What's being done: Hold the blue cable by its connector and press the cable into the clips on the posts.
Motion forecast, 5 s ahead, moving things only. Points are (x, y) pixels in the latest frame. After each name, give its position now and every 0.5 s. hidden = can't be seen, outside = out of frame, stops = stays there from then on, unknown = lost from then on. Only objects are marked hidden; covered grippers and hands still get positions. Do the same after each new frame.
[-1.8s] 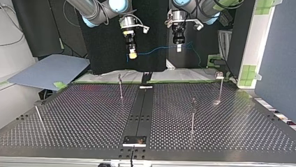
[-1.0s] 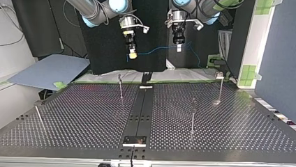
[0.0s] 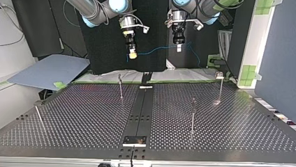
robot's left gripper: (179, 51) (179, 51) (179, 51) (179, 51) (179, 51) (182, 48) (182, 48) (182, 48) (185, 47) (187, 48) (188, 55)

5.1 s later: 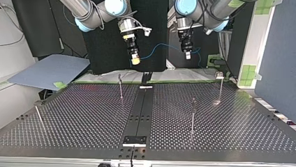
blue cable: (179, 51) (182, 61) (186, 68) (191, 74) (192, 75) (192, 73) (194, 73) (197, 78) (199, 84) (198, 88) (199, 92)
robot's left gripper: (188, 58) (188, 70) (193, 77) (201, 85) (200, 82) (197, 77) (201, 75) (207, 81) (212, 93) (209, 95) (209, 100)
robot's right gripper: (136, 60) (137, 60) (140, 67) (142, 75) (144, 85) (147, 88) (150, 88) (148, 92) (151, 94) (151, 98) (150, 100)

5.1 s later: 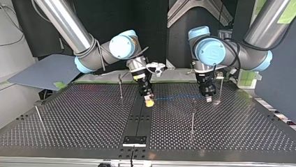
blue cable: (199, 93) (199, 95) (199, 96) (200, 98) (200, 101) (198, 101) (198, 101) (196, 100) (195, 99) stops
robot's left gripper: (209, 101) (209, 106) (209, 108) (210, 113) (210, 119) (212, 120) (211, 120) (206, 112) (200, 101) (204, 96) (205, 91)
robot's right gripper: (151, 100) (154, 103) (152, 104) (153, 108) (151, 111) (146, 114) (146, 114) (146, 113) stops

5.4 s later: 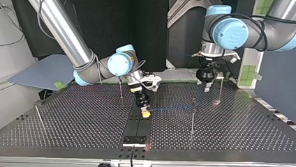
blue cable: (195, 98) (194, 98) (194, 97) (193, 97) (193, 97) (193, 97) (193, 97) (192, 97) (190, 97) stops
robot's left gripper: (204, 87) (202, 87) (197, 86) (197, 86) (197, 84) (198, 90) (198, 90) (198, 91) (198, 93) (187, 96) (181, 100)
robot's right gripper: (147, 111) (147, 111) (147, 111) (147, 111) (147, 111) (147, 111) (148, 111) (146, 109) (141, 108) stops

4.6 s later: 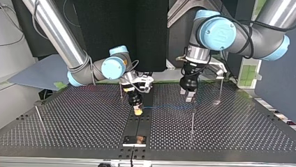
robot's left gripper: (186, 97) (180, 100) (177, 99) (175, 106) (177, 107) (178, 115) (179, 115) (180, 114) (177, 114) (173, 116) (164, 109)
robot's right gripper: (139, 109) (139, 109) (139, 109) (140, 109) (140, 108) (140, 108) (141, 108) (141, 108) (139, 108) (135, 105) (128, 99)

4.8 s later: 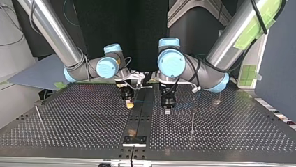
blue cable: (186, 98) (185, 96) (184, 94) (183, 93) (183, 91) (182, 90) (182, 89) (182, 89) stops
robot's left gripper: (168, 113) (158, 103) (150, 96) (144, 88) (136, 81) (131, 76) (128, 76) (129, 72) (132, 70) (133, 68) (133, 67)
robot's right gripper: (131, 102) (126, 93) (121, 89) (116, 82) (110, 79) (109, 73) (107, 72) (107, 72) (106, 71) (105, 72) (103, 72)

